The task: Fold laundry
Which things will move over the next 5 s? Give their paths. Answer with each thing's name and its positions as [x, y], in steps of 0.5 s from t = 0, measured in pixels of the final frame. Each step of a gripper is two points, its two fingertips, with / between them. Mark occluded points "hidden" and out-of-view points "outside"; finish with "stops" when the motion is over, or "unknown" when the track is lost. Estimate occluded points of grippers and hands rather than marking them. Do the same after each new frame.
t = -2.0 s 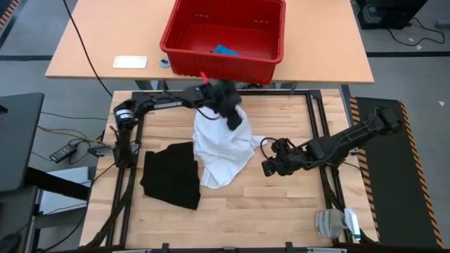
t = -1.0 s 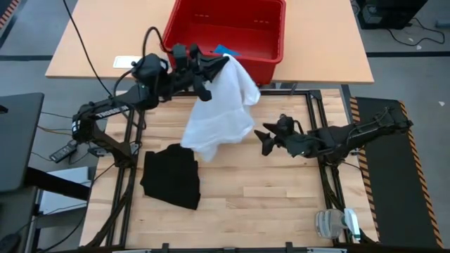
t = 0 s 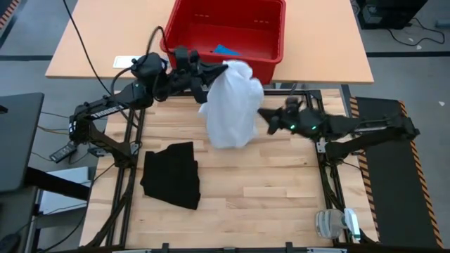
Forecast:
white polo shirt: [233, 105] [226, 118] [229, 119] [239, 129] [244, 130] [250, 131] [249, 125] [246, 119] [238, 108] [235, 105] [237, 108]
robot's left gripper: [228, 65]/[228, 65] [231, 73]/[231, 73] [231, 74]/[231, 74] [227, 79]/[230, 84] [247, 96]/[249, 105] [248, 92]/[254, 108] [250, 97]/[250, 99] [244, 75]/[244, 75] [237, 43]/[237, 43] [234, 38]/[234, 38] [237, 48]/[237, 48]
robot's right gripper: [258, 110]/[260, 109] [252, 130]/[257, 123] [250, 131]/[250, 131] [264, 145]/[264, 145] [262, 108]/[262, 108] [264, 93]/[264, 93] [264, 92]/[264, 92] [265, 87]/[269, 84] [249, 118]/[255, 111] [227, 119]/[235, 109] [213, 113]/[224, 101]

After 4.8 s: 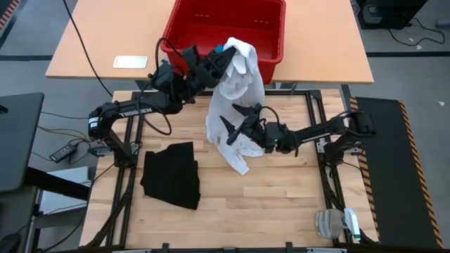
white polo shirt: [236, 105] [240, 111] [245, 116] [259, 140] [263, 152] [263, 157] stops
robot's left gripper: [236, 45]/[236, 45] [236, 45]/[236, 45] [221, 35]/[222, 37] [231, 91]/[235, 97] [227, 130]/[232, 136] [224, 104]/[227, 110] [234, 109]/[234, 115] [234, 122]/[232, 125] [239, 126]/[237, 129] [235, 125]/[233, 128] [234, 127]/[232, 130]
robot's right gripper: [221, 115]/[231, 104] [215, 102]/[220, 99] [242, 117]/[243, 117] [294, 136]/[294, 136] [300, 155]/[300, 154] [295, 152]/[295, 151] [282, 153]/[282, 152] [277, 152]/[278, 152] [276, 153]/[277, 153] [276, 154]/[276, 154] [274, 149]/[274, 148]

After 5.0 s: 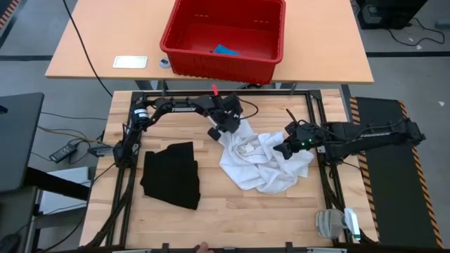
white polo shirt: [261, 157] [258, 159] [257, 162] [256, 166] stops
robot's left gripper: [233, 127]/[231, 130] [232, 131]/[229, 134] [222, 142]/[222, 143] [228, 148]/[228, 148] [215, 148]/[215, 152] [213, 143]/[210, 152] [218, 146]/[216, 152] [218, 153]/[218, 153] [211, 155]/[211, 155] [207, 153]/[207, 153] [208, 150]/[208, 150]
robot's right gripper: [274, 148]/[275, 148] [271, 152]/[272, 152] [279, 155]/[279, 155] [277, 161]/[278, 160] [268, 170]/[269, 165] [280, 161]/[283, 156] [279, 164]/[282, 160] [270, 163]/[272, 158] [287, 140]/[292, 137] [270, 148]/[272, 141] [268, 149]/[269, 143]

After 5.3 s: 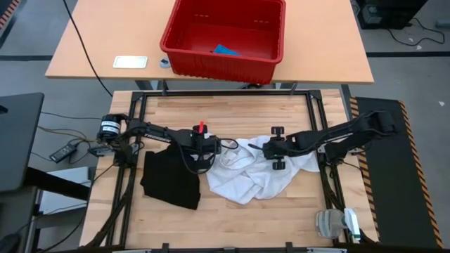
white polo shirt: [252, 167] [252, 167] [251, 166] [250, 166] [249, 165] [248, 164] [247, 164] [246, 162] [245, 161] [241, 147] [241, 130]
robot's left gripper: [207, 146]/[207, 146] [208, 145]/[208, 146] [207, 145]/[207, 149] [213, 144]/[213, 144] [213, 123]/[213, 123] [219, 123]/[219, 123] [215, 128]/[215, 128] [212, 126]/[212, 126] [211, 120]/[211, 120] [208, 104]/[208, 104] [195, 111]/[195, 111]
robot's right gripper: [268, 150]/[269, 144] [271, 151]/[271, 146] [268, 151]/[269, 148] [269, 146]/[270, 146] [274, 132]/[274, 132] [272, 126]/[272, 126] [270, 145]/[271, 141] [269, 148]/[270, 143] [264, 143]/[266, 139] [268, 105]/[268, 105] [304, 90]/[304, 90]

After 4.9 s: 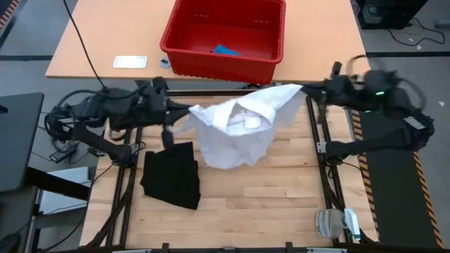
white polo shirt: [239, 126] [251, 154] [255, 160] [250, 159] [242, 161] stops
robot's left gripper: [196, 106]/[196, 106] [176, 163]/[176, 163] [160, 131]/[160, 131] [179, 103]/[179, 103] [188, 102]/[188, 102] [176, 91]/[182, 93] [185, 128]/[193, 130] [180, 161]/[189, 162] [183, 158]/[192, 159] [187, 164]/[194, 166] [208, 155]/[210, 155]
robot's right gripper: [298, 87]/[298, 87] [350, 122]/[349, 122] [378, 81]/[378, 81] [283, 89]/[283, 89] [267, 98]/[267, 98] [261, 90]/[265, 88] [260, 131]/[263, 129] [275, 150]/[278, 147] [284, 146]/[288, 144] [277, 146]/[286, 143] [277, 146]/[283, 144]

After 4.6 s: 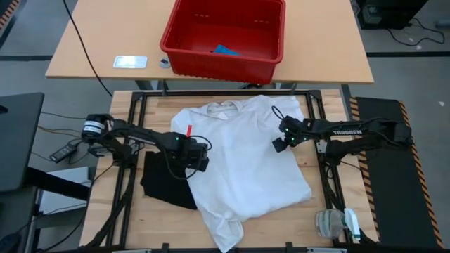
white polo shirt: [239, 162] [241, 162] [243, 162] [238, 162] [238, 162] [238, 162] [239, 162] [238, 155] [232, 112] [236, 89] [236, 134]
robot's left gripper: [188, 163]/[195, 166] [209, 154]/[211, 154] [188, 171]/[192, 173] [176, 158]/[181, 159] [177, 164]/[182, 164] [177, 162]/[190, 162] [191, 156]/[191, 157] [193, 132]/[193, 132] [174, 80]/[174, 80] [163, 73]/[163, 74] [178, 152]/[178, 152]
robot's right gripper: [276, 146]/[284, 143] [278, 146]/[283, 144] [282, 146]/[283, 146] [283, 148]/[284, 147] [282, 147]/[283, 147] [277, 145]/[283, 144] [279, 142]/[279, 142] [277, 118]/[277, 118] [303, 65]/[303, 65] [308, 64]/[308, 64] [298, 139]/[298, 139]

